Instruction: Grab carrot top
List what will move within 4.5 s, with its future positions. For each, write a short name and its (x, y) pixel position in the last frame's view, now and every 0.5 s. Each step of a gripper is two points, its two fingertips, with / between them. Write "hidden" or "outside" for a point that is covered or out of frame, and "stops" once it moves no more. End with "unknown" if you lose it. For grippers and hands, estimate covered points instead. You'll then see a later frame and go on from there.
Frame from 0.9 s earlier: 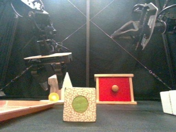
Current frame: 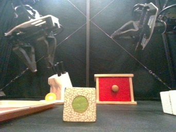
left gripper: (34, 71)/(49, 68) (10, 73)/(15, 73) (0, 74)/(3, 74) outside outside outside outside outside outside outside

